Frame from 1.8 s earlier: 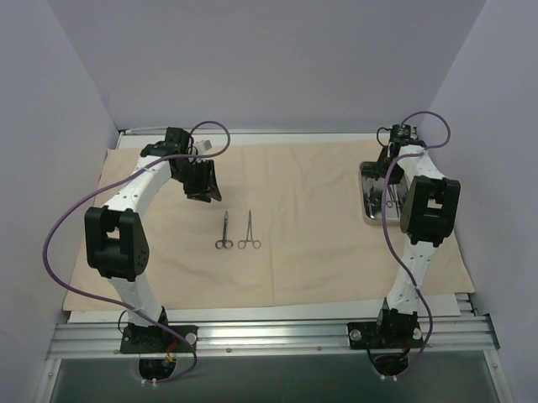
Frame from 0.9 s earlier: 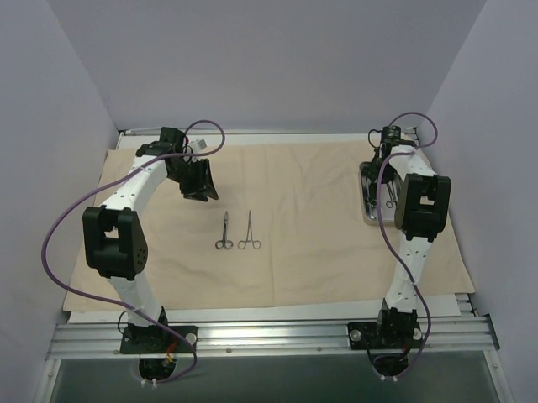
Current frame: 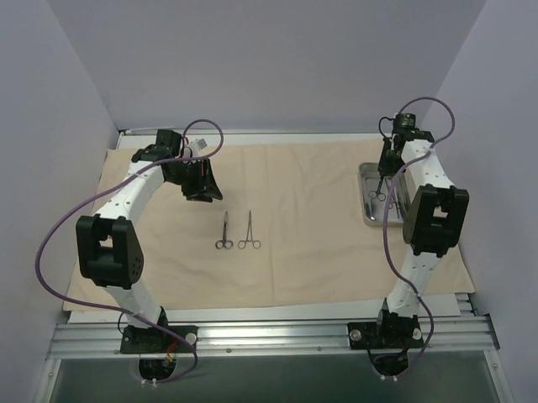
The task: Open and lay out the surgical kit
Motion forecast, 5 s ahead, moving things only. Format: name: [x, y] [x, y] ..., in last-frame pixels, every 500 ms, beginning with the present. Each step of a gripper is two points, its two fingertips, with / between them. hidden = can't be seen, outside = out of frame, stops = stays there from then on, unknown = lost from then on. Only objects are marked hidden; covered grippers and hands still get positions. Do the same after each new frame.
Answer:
steel surgical scissors: [378, 188] [376, 205] [377, 204] [377, 204] [377, 204] [377, 203] [377, 202] [373, 194] [342, 189] [294, 205] [284, 208]
robot's left gripper: [213, 200]/[222, 197] [230, 199]/[238, 196] [232, 206]/[240, 202] [233, 206]/[241, 203] [234, 204]/[241, 201] [233, 203]/[240, 199] [231, 204]/[239, 200] [230, 203]/[238, 200] [248, 205]/[257, 203] [263, 213]/[272, 211] [272, 215]/[280, 213]
robot's right gripper: [382, 173]/[385, 174] [338, 161]/[340, 161] [375, 175]/[384, 178] [372, 193]/[384, 195] [375, 194]/[383, 195] [373, 190]/[379, 190] [375, 189]/[378, 190] [387, 178]/[391, 179] [353, 171]/[357, 171] [290, 183]/[294, 183] [282, 187]/[286, 188]

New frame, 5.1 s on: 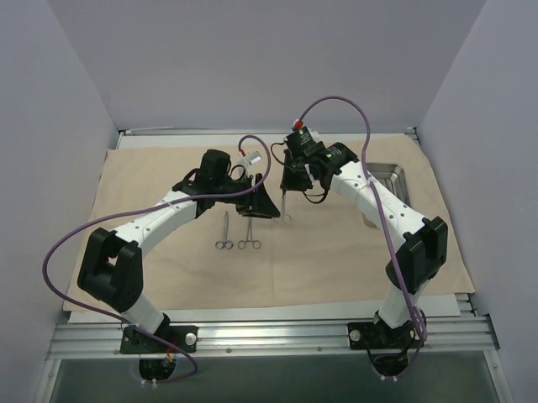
steel surgical scissors: [283, 208] [283, 209] [283, 210] [282, 211] [284, 211] [291, 213] [290, 214] [289, 213] [272, 216] [252, 222] [231, 227]
robot's left gripper: [273, 215]/[280, 214] [277, 217]/[277, 217] [278, 220]/[278, 220] [278, 220]/[278, 220] [277, 221]/[278, 220] [267, 197]/[275, 197] [280, 208]/[290, 209] [284, 202]/[292, 203] [290, 202]/[291, 202] [266, 206]/[266, 206] [230, 221]/[231, 222]
robot's right gripper: [281, 187]/[286, 188] [278, 186]/[283, 187] [285, 173]/[298, 176] [278, 184]/[291, 186] [277, 185]/[280, 186] [287, 188]/[290, 189] [284, 188]/[287, 189] [283, 187]/[286, 188] [284, 185]/[287, 186] [301, 174]/[330, 184] [326, 188]/[356, 198]

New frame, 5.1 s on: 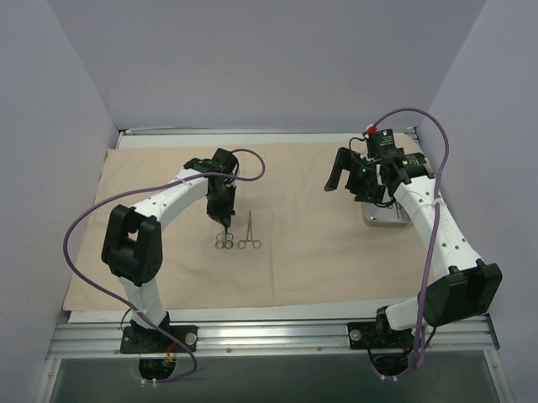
robot's left gripper: [228, 225]/[228, 225] [225, 229]/[226, 229] [223, 232]/[224, 232] [224, 232]/[224, 232] [223, 234]/[224, 234] [224, 233]/[225, 233] [222, 232]/[227, 233] [223, 234]/[227, 234] [223, 234]/[227, 234] [218, 227]/[228, 227] [205, 191]/[217, 192]
robot's right gripper: [326, 188]/[356, 199] [325, 189]/[355, 199] [324, 189]/[354, 200] [323, 188]/[353, 199] [323, 191]/[352, 202] [323, 190]/[352, 202] [323, 192]/[352, 203] [323, 192]/[352, 203] [324, 191]/[353, 203] [323, 192]/[353, 203] [363, 180]/[389, 190]

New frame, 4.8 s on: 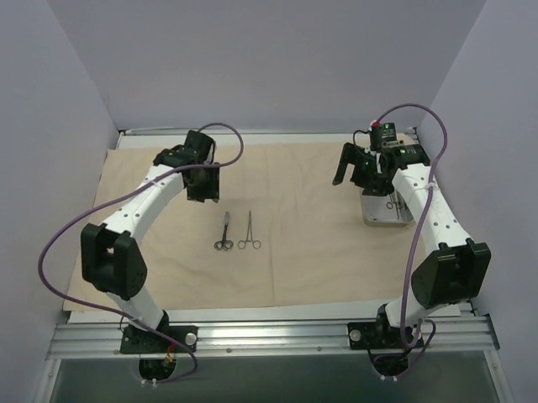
ring-handled steel forceps: [392, 196] [392, 196] [392, 196] [385, 195] [381, 196] [379, 188] [330, 183] [281, 201] [258, 214] [250, 220] [255, 231]
robot's left gripper: [205, 201]/[217, 201] [208, 202]/[219, 202] [200, 200]/[210, 199] [200, 201]/[209, 200] [200, 200]/[209, 200] [202, 201]/[212, 201] [207, 203]/[216, 201] [203, 209]/[212, 207] [201, 216]/[209, 213] [196, 217]/[205, 215] [196, 222]/[204, 219]
robot's right gripper: [334, 183]/[364, 193] [384, 185]/[402, 192] [379, 184]/[398, 188] [383, 184]/[391, 186] [382, 185]/[385, 186] [384, 175]/[386, 176] [332, 160]/[335, 160] [276, 178]/[279, 178] [253, 197]/[255, 197] [247, 206]/[250, 207] [252, 220]/[255, 220]

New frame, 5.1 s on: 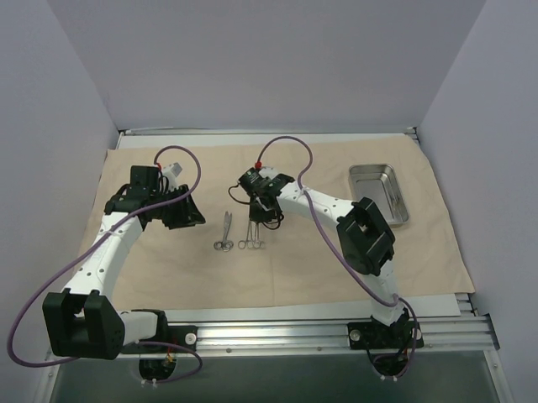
ring-handled steel forceps: [256, 234] [266, 235] [267, 239] stops
robot's right gripper: [257, 220]/[260, 220] [263, 220]/[266, 220] [261, 221]/[264, 221] [258, 215]/[260, 215] [258, 221]/[264, 221] [260, 227]/[267, 227] [258, 231]/[264, 230] [255, 231]/[261, 230] [257, 233]/[263, 232] stops

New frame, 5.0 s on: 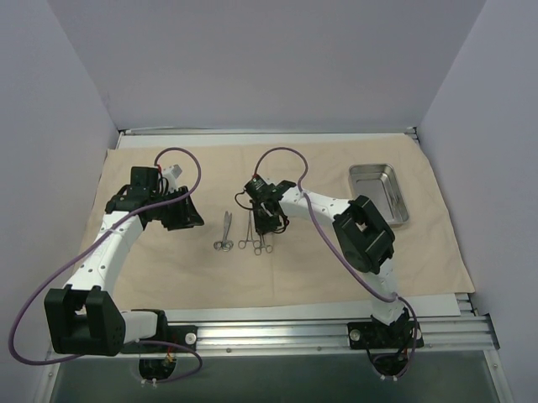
ring-handled steel forceps: [262, 240] [267, 234] stops
robot's left gripper: [194, 224]/[203, 222] [194, 225]/[203, 222] [193, 225]/[202, 222] [194, 225]/[202, 222] [193, 221]/[202, 218] [195, 215]/[203, 213] [197, 213]/[205, 210] stops
robot's right gripper: [260, 232]/[263, 232] [267, 224]/[269, 224] [270, 225]/[272, 225] [268, 226]/[276, 225] [321, 174]/[332, 176] [382, 182]/[397, 187] [382, 200]/[399, 204] [379, 199]/[395, 203] [383, 196]/[389, 197] [393, 193]/[400, 194] [391, 201]/[397, 202]

